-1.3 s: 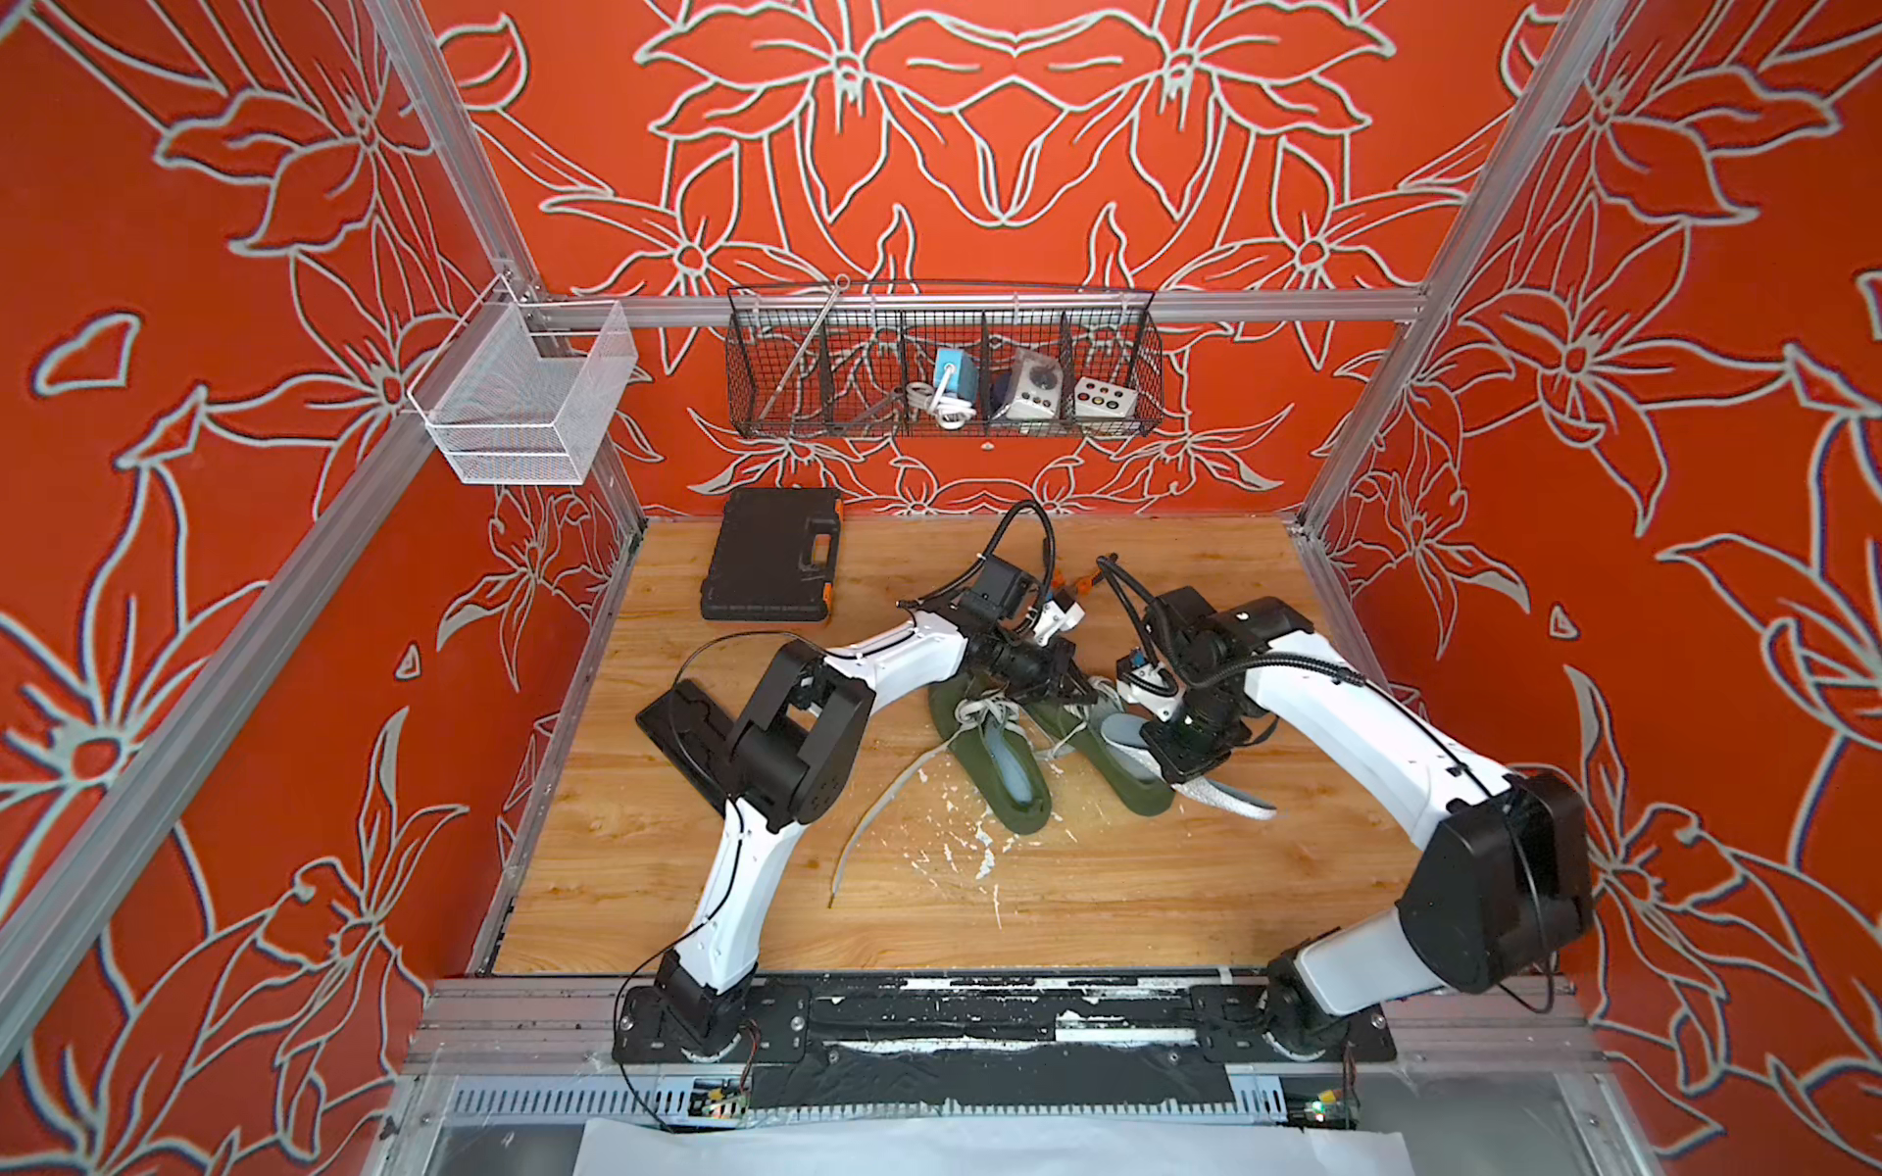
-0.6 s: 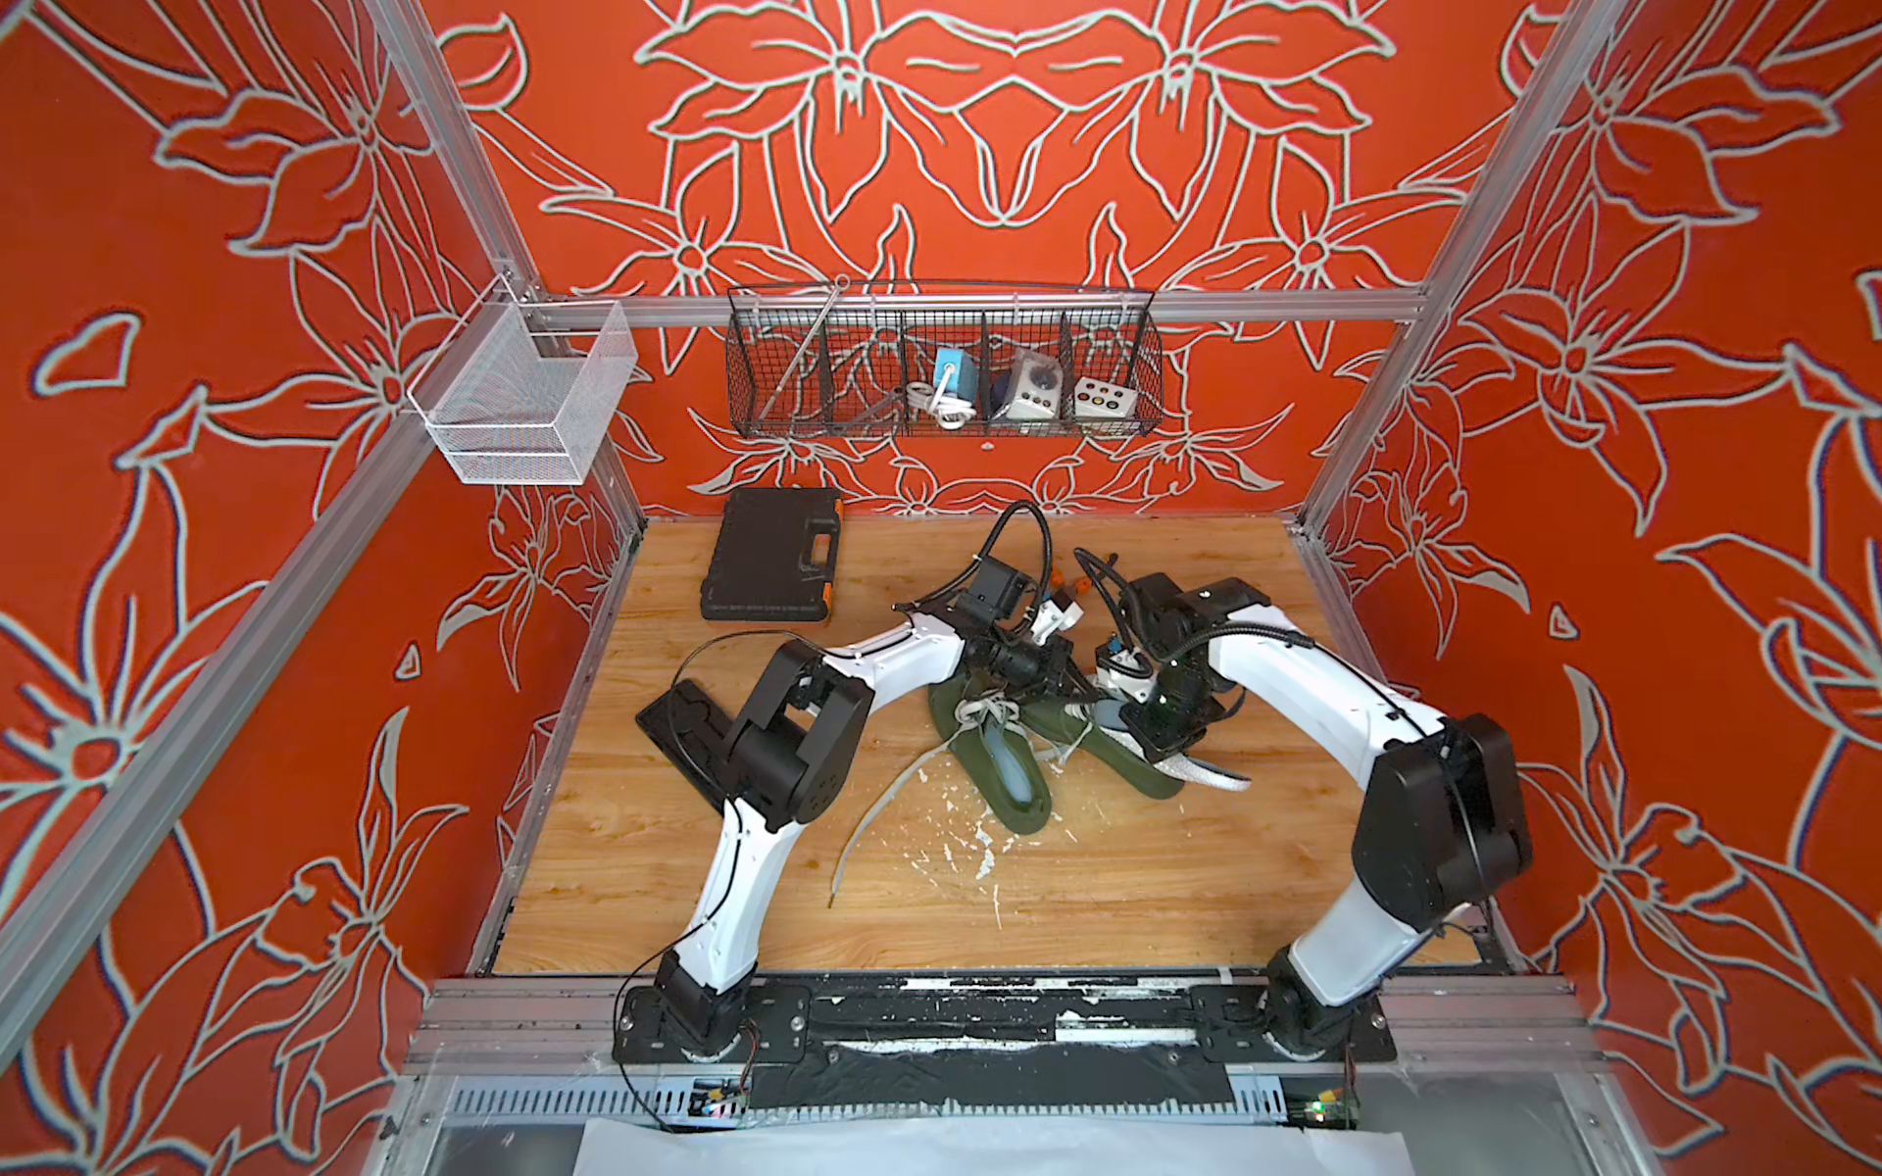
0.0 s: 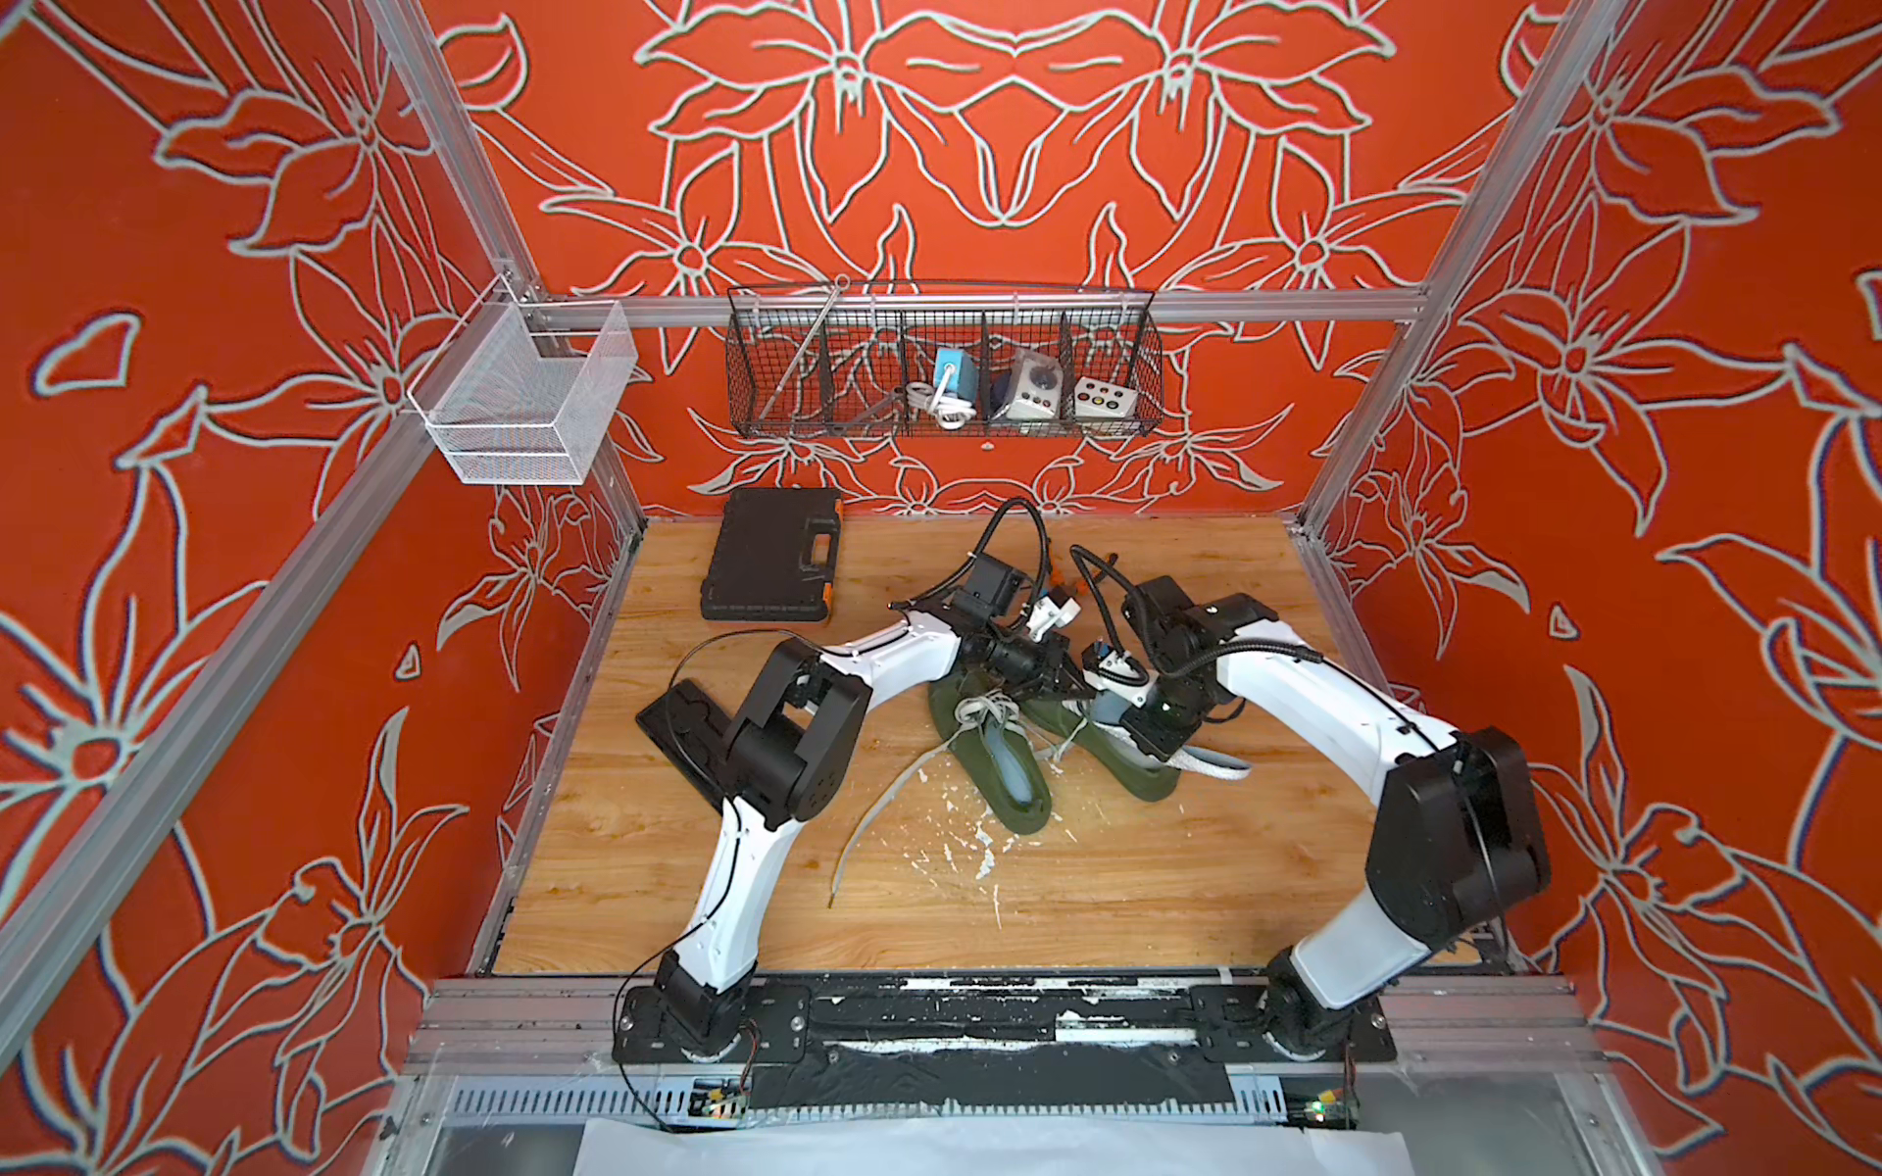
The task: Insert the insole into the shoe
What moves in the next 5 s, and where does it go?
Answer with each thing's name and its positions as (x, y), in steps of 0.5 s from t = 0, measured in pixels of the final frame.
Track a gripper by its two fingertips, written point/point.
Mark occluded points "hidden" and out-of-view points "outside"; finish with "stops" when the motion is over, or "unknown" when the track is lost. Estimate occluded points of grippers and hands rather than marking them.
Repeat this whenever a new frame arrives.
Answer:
grey-blue insole: (1162, 744) (1159, 747) (1156, 750) (1153, 753) (1143, 743) (1132, 733) (1119, 724) (1126, 731) (1126, 740) (1115, 734) (1107, 728)

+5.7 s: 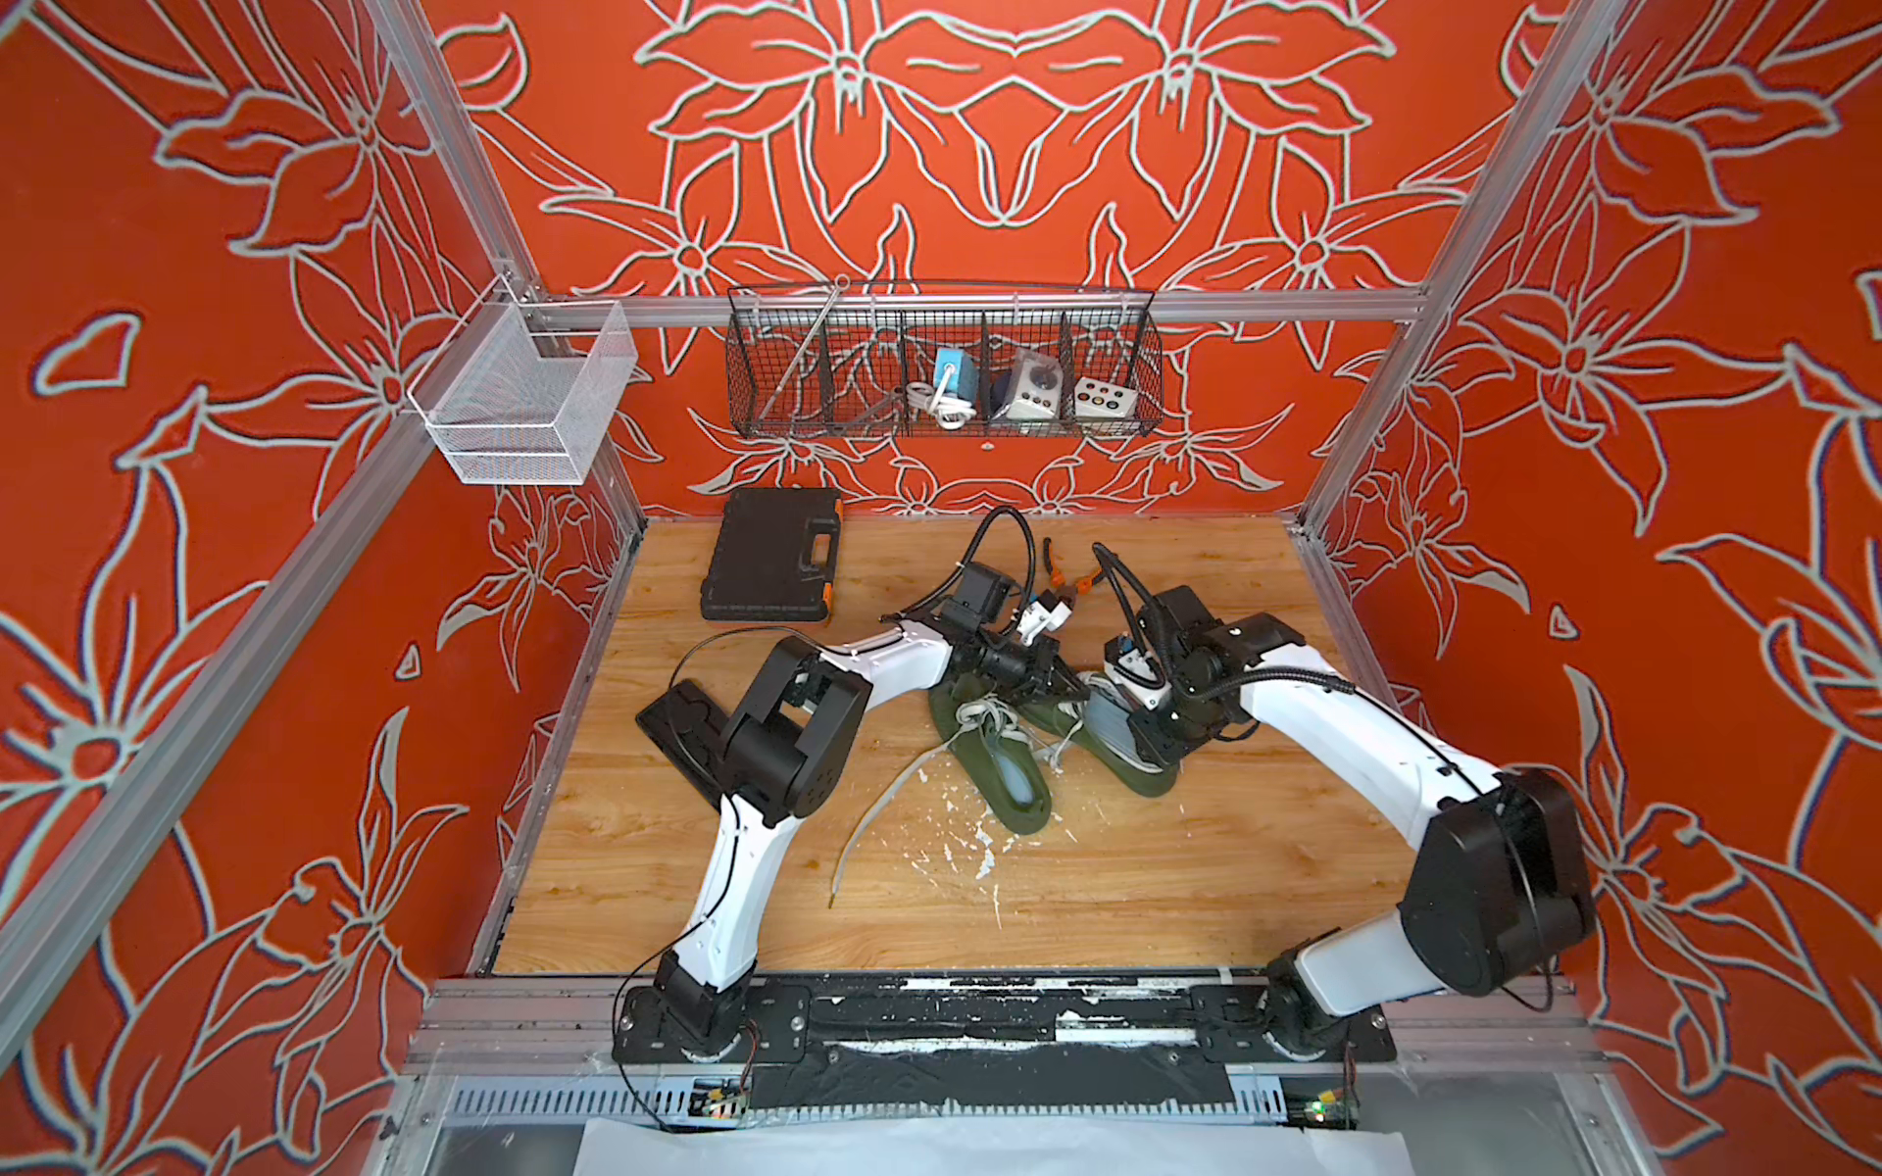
robot's left gripper: (1088, 696)/(1088, 696) (1088, 697)/(1088, 697) (1088, 697)/(1089, 696) (1088, 698)/(1088, 698) (1087, 699)/(1087, 699) (1076, 694)/(1091, 688) (1071, 692)/(1097, 693) (1066, 706)/(1094, 708) (1038, 711)/(1066, 712) (985, 690)/(1015, 688) (934, 760)/(967, 754)
robot's right gripper: (1143, 755)/(1164, 741) (1129, 763)/(1145, 760) (1135, 748)/(1150, 746) (1140, 763)/(1149, 761) (1137, 760)/(1142, 760) (1137, 769)/(1141, 769) (1127, 757)/(1132, 757) (1137, 759)/(1149, 759) (1148, 764)/(1158, 764) (1130, 744)/(1157, 741) (1113, 724)/(1147, 713)

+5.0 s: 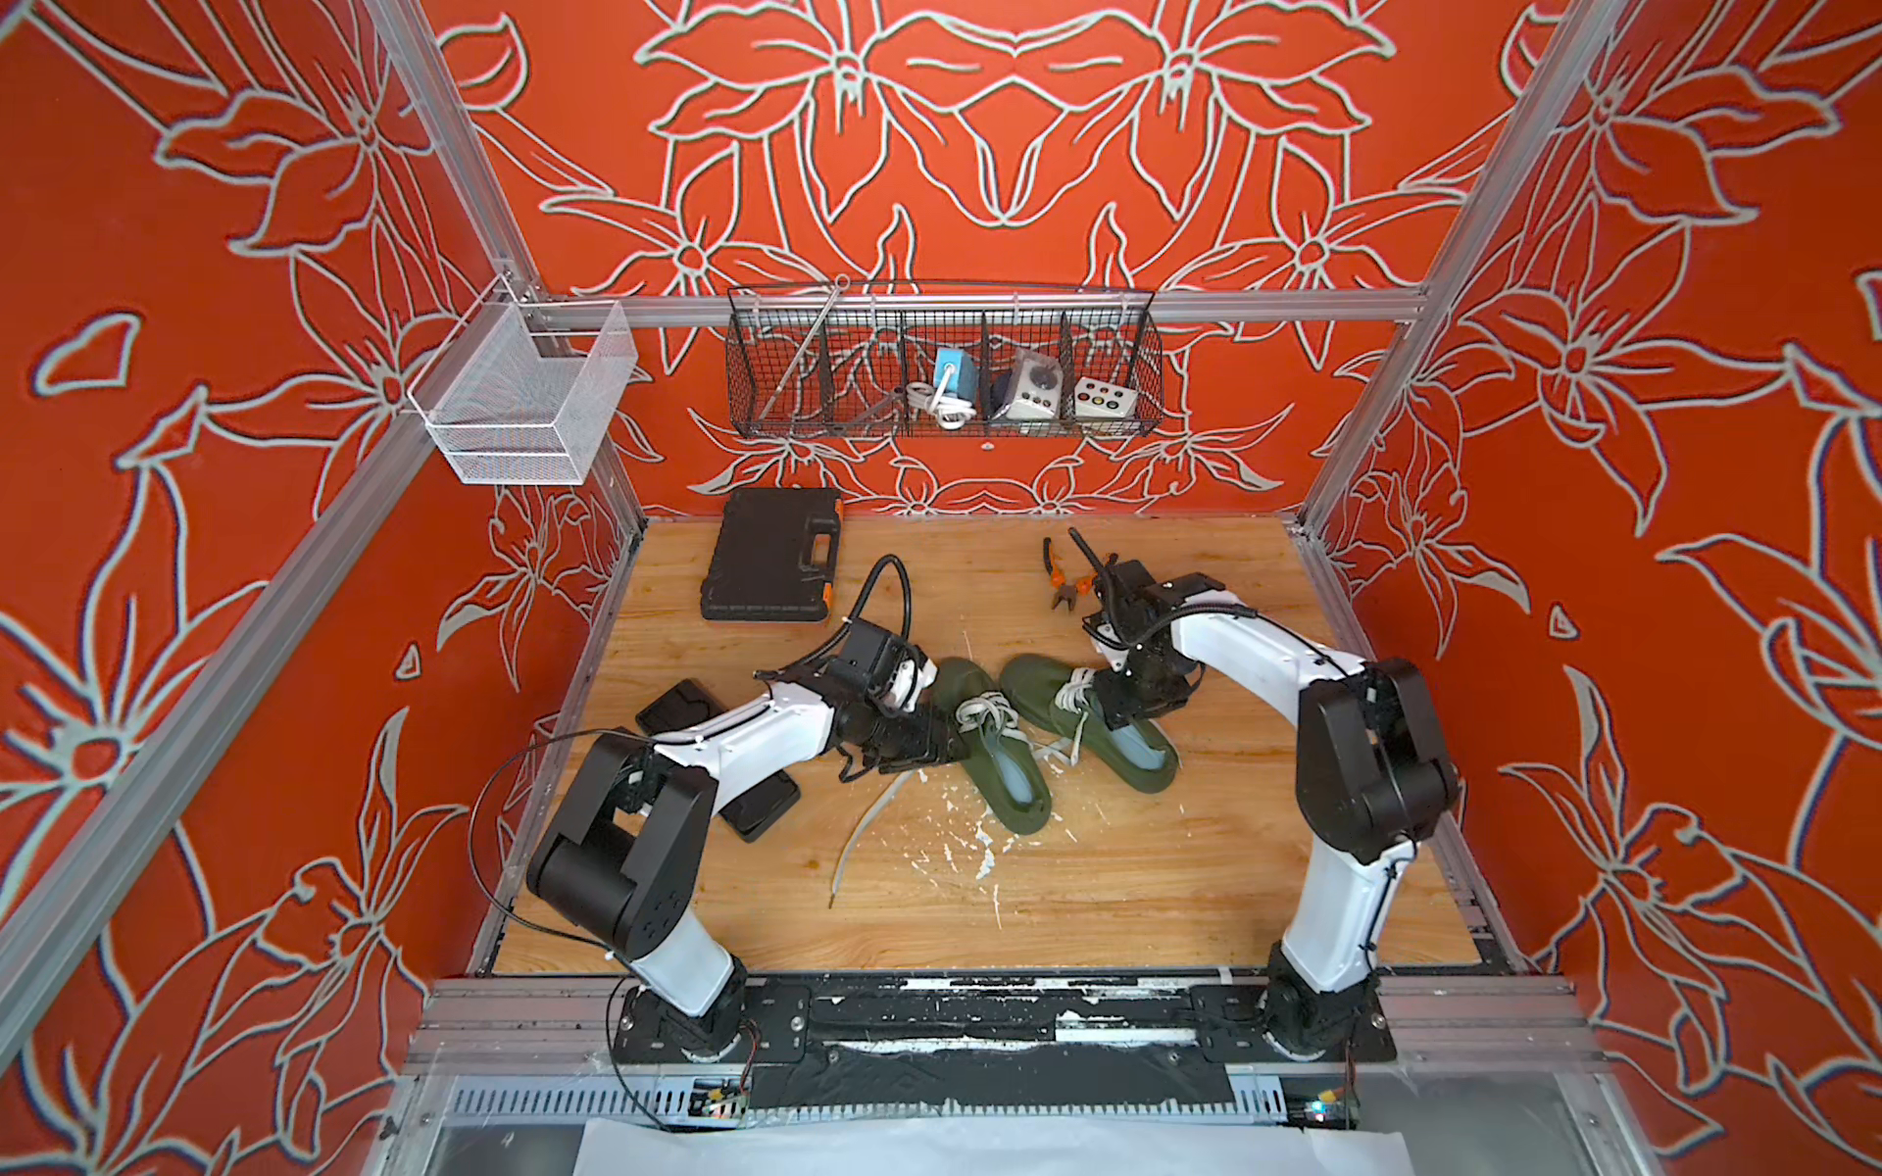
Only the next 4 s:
green shoe with white laces: (988, 744) (994, 744) (1009, 719) (1016, 698) stops
robot's left gripper: (934, 760)/(967, 754) (955, 759)/(988, 752) (976, 729)/(1009, 724) (984, 694)/(1019, 697) (928, 654)/(983, 666) (746, 657)/(817, 651) (719, 688)/(791, 679) (723, 710)/(792, 701) (721, 704)/(791, 695)
robot's right gripper: (1113, 724)/(1147, 713) (1111, 744)/(1131, 740) (1092, 745)/(1111, 745) (1085, 725)/(1126, 720) (1119, 684)/(1190, 674) (1240, 686)/(1318, 701) (1245, 657)/(1324, 666) (1218, 692)/(1292, 699) (1218, 686)/(1292, 693)

